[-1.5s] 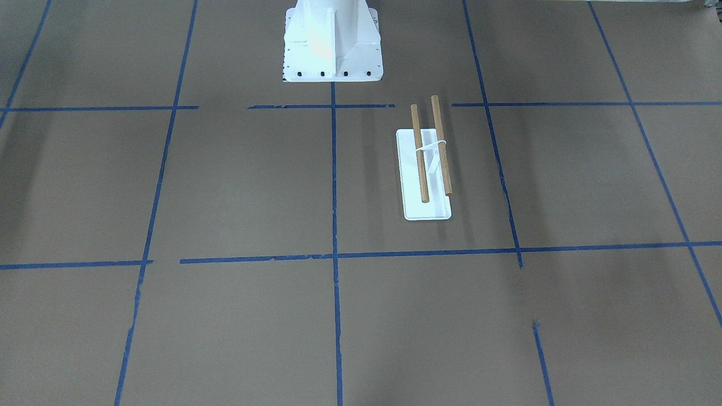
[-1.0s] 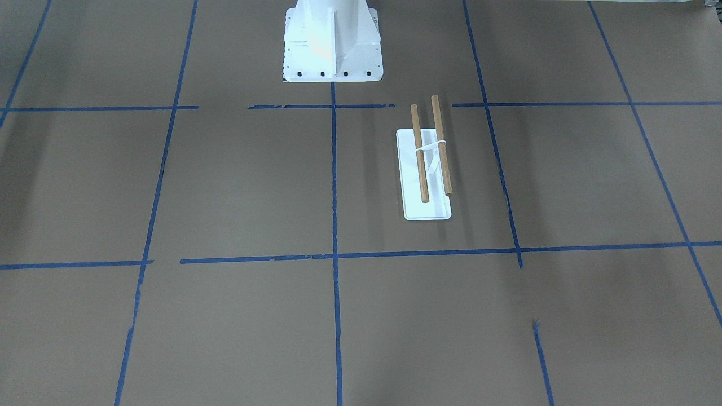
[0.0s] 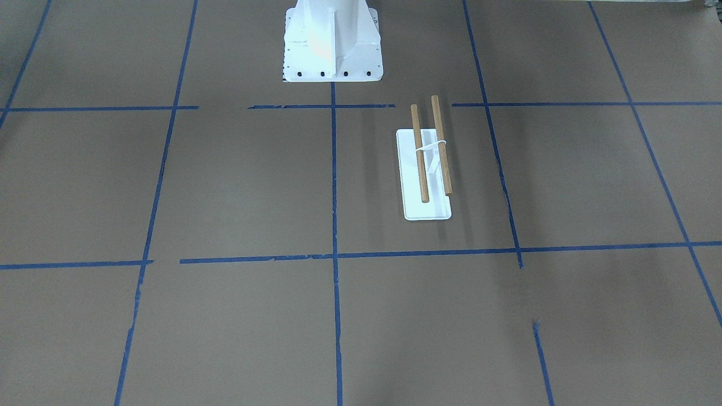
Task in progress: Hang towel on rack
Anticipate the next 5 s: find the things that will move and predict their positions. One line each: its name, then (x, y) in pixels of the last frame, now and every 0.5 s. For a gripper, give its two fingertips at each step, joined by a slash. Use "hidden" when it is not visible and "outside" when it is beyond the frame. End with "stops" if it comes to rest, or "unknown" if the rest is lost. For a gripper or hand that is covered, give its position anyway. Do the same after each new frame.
purple towel: hidden hidden hidden hidden hidden hidden (57, 289) (166, 239) (275, 189) (317, 166) (334, 153)
robot's left gripper: outside outside outside outside outside outside/(717, 185) (686, 215)/(654, 204) (578, 210)/(562, 203) (449, 178)/(429, 169) (387, 153)/(359, 133) (365, 152)/(336, 132)
robot's right gripper: outside outside outside outside outside outside (47, 276)/(39, 280) (197, 212)/(190, 215) (282, 169)/(276, 172) (323, 145)/(318, 148) (329, 140)/(324, 143)

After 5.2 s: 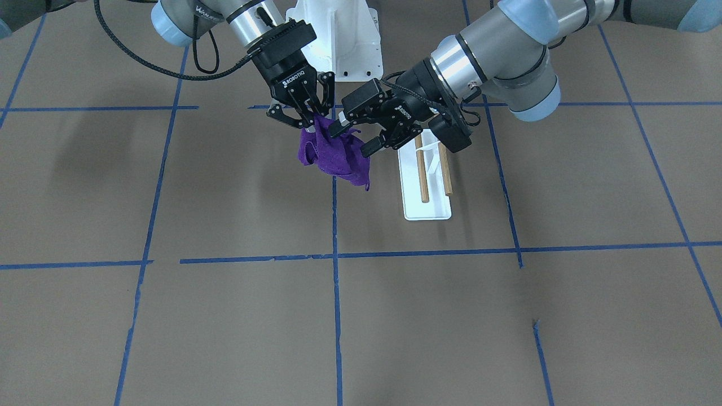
purple towel: (335, 152) (337, 150) (337, 147) (338, 144) (339, 145) (339, 175) (339, 185) (337, 175) (345, 161) (360, 145) (377, 132)
robot's left gripper: (359, 153)/(330, 134) (354, 156)/(325, 138) (346, 156)/(320, 140) (336, 154)/(320, 144) (327, 149)/(326, 149) (327, 150)/(326, 149) (332, 155)/(331, 154) (326, 146)/(325, 145) (322, 118)/(321, 118) (332, 99)/(331, 99) (394, 107)/(394, 107)
robot's right gripper: (330, 138)/(326, 142) (333, 135)/(328, 138) (334, 132)/(329, 136) (334, 130)/(330, 134) (336, 126)/(331, 130) (335, 100)/(309, 119) (290, 79)/(250, 104) (207, 91)/(163, 113) (108, 125)/(54, 145) (6, 150)/outside outside

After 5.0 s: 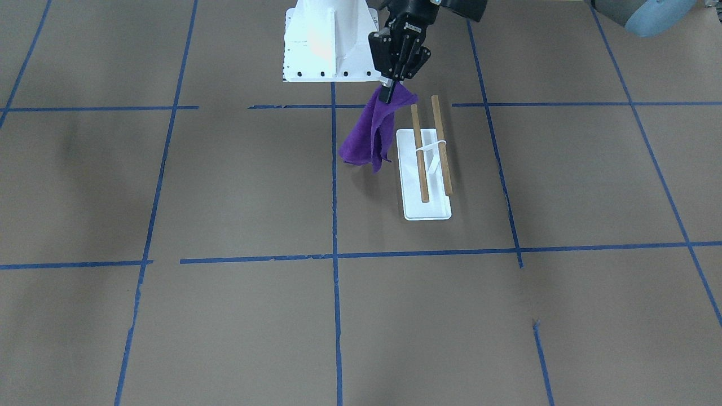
purple towel: (373, 131) (419, 146) (446, 154) (450, 156) (443, 156) (437, 157) (432, 157) stops
robot's left gripper: (387, 103)/(386, 103) (459, 134)/(459, 134) (515, 155)/(514, 156) (500, 164)/(499, 164) (495, 162)/(487, 165) (514, 152)/(479, 163) (571, 165)/(523, 174) (652, 189)/(597, 194) outside/(710, 195) outside outside

